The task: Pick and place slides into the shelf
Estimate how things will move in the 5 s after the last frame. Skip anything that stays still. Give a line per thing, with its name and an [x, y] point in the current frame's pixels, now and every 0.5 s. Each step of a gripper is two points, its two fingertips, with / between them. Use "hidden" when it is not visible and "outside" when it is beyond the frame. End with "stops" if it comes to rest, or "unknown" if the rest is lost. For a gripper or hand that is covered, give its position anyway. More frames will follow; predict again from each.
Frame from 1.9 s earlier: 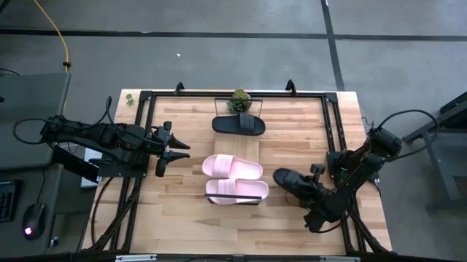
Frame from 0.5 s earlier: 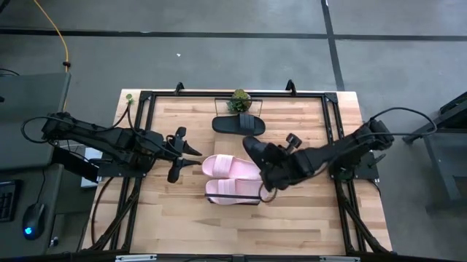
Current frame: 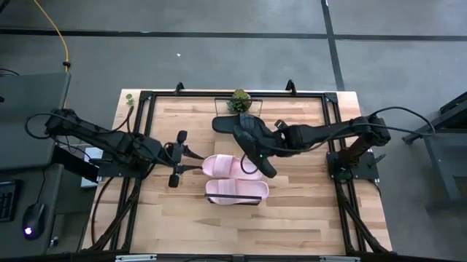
black slide sandal: [255, 151] [251, 153] [245, 155] [238, 159] [231, 162] [231, 165] [231, 172] [231, 177] [230, 181] stops
robot's left gripper: [204, 160]/[203, 166] [212, 164]/[211, 171] [223, 176]/[222, 182] [230, 179]/[228, 186] [228, 180]/[225, 186] [229, 178]/[227, 184] [220, 169]/[218, 176] [212, 169]/[209, 177] [208, 163]/[205, 177] [206, 163]/[205, 174] [207, 165]/[206, 173]
robot's right gripper: [259, 140]/[259, 140] [252, 142]/[252, 142] [250, 147]/[250, 147] [239, 148]/[239, 148] [230, 152]/[230, 152] [228, 154]/[228, 154] [229, 160]/[229, 160] [228, 167]/[228, 167] [229, 167]/[229, 167] [227, 170]/[227, 170] [225, 170]/[225, 170]

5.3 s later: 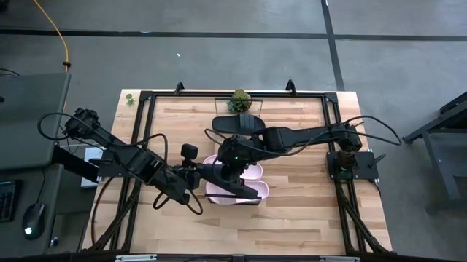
black slide sandal: [228, 180] [228, 180] [227, 177] [223, 171] [220, 166] [210, 165] [190, 170] [171, 176] [153, 187] [139, 209] [128, 226]
robot's left gripper: [207, 169]/[206, 171] [207, 169]/[207, 172] [206, 166]/[206, 169] [202, 161]/[201, 164] [200, 158]/[200, 161] [195, 156]/[195, 159] [180, 150]/[180, 153] [164, 160]/[162, 163] [160, 177]/[158, 180] [148, 197]/[147, 198] [147, 202]/[146, 203]
robot's right gripper: [224, 171]/[224, 170] [224, 174]/[224, 170] [226, 174]/[226, 166] [235, 175]/[234, 167] [239, 187]/[237, 177] [240, 189]/[238, 180] [240, 193]/[238, 184] [239, 195]/[236, 181] [230, 199]/[225, 180] [219, 207]/[213, 190] [201, 210]/[193, 194]

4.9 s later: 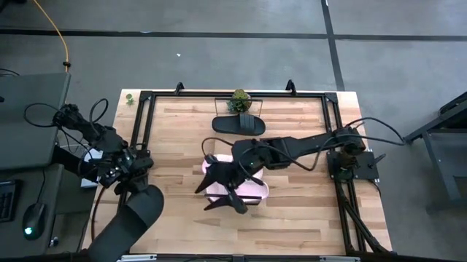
black slide sandal: [127, 226] [131, 227] [134, 229] [140, 231] [148, 230] [153, 229] [154, 229] [154, 229] [155, 226] [154, 220] [165, 201]
robot's left gripper: [147, 201]/[146, 203] [148, 203]/[147, 204] [154, 207]/[153, 208] [157, 210]/[156, 211] [163, 210]/[161, 211] [175, 204]/[173, 205] [175, 204]/[174, 205] [176, 204]/[174, 205] [183, 200]/[180, 202] [189, 194]/[182, 200] [186, 174]/[182, 182]
robot's right gripper: [205, 210]/[197, 194] [192, 214]/[183, 200] [185, 214]/[177, 201] [183, 215]/[175, 201] [181, 222]/[174, 208] [182, 226]/[174, 213] [179, 224]/[175, 216] [177, 221]/[177, 221] [177, 221]/[177, 221] [176, 219]/[176, 219] [178, 213]/[178, 213]

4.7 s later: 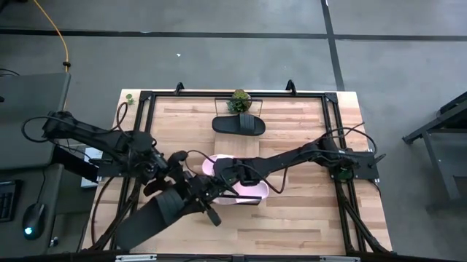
black slide sandal: [154, 218] [173, 190] [192, 163] [221, 134] [256, 115] [267, 121] [260, 133] [258, 136] [250, 134] [244, 133] [240, 135]
robot's left gripper: [188, 188]/[182, 195] [184, 163]/[180, 173] [184, 149]/[182, 159] [182, 143]/[180, 153] [177, 142]/[176, 152] [178, 140]/[176, 150] [184, 142]/[184, 152] [185, 139]/[186, 147] [185, 137]/[186, 146] [184, 136]/[186, 144] [184, 133]/[186, 141]
robot's right gripper: [176, 217]/[176, 217] [181, 209]/[181, 209] [199, 177]/[199, 177] [232, 145]/[232, 145] [276, 120]/[276, 120] [283, 133]/[283, 133] [272, 147]/[272, 147] [268, 146]/[268, 146] [260, 142]/[260, 142] [253, 143]/[253, 143] [249, 144]/[249, 144]

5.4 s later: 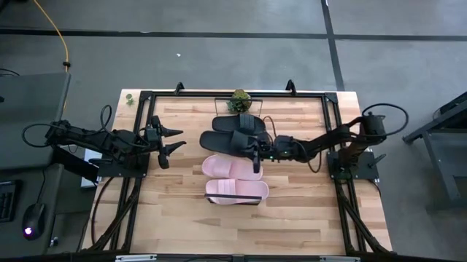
black slide sandal: [230, 143] [231, 144] [234, 144] [239, 143] stops
robot's right gripper: [237, 150]/[237, 150] [237, 150]/[237, 150] [239, 150]/[239, 150] [243, 148]/[243, 148] [243, 149]/[243, 149] [243, 150]/[243, 150] [242, 152]/[244, 149] [242, 154]/[246, 148] [243, 154]/[247, 147] [243, 155]/[248, 146] [248, 154]/[253, 145]

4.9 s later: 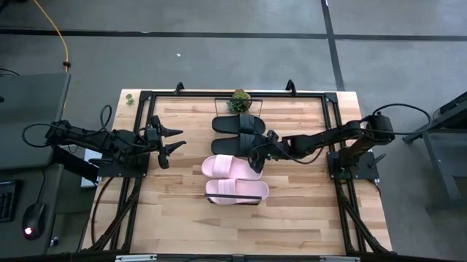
robot's right gripper: [248, 154]/[253, 146] [251, 155]/[256, 146] [252, 156]/[257, 148] [253, 161]/[257, 152] [253, 154]/[258, 145] [247, 163]/[247, 152] [269, 168]/[266, 155] [290, 154]/[287, 141] [294, 151]/[292, 139] [295, 153]/[293, 140] [300, 149]/[298, 136]

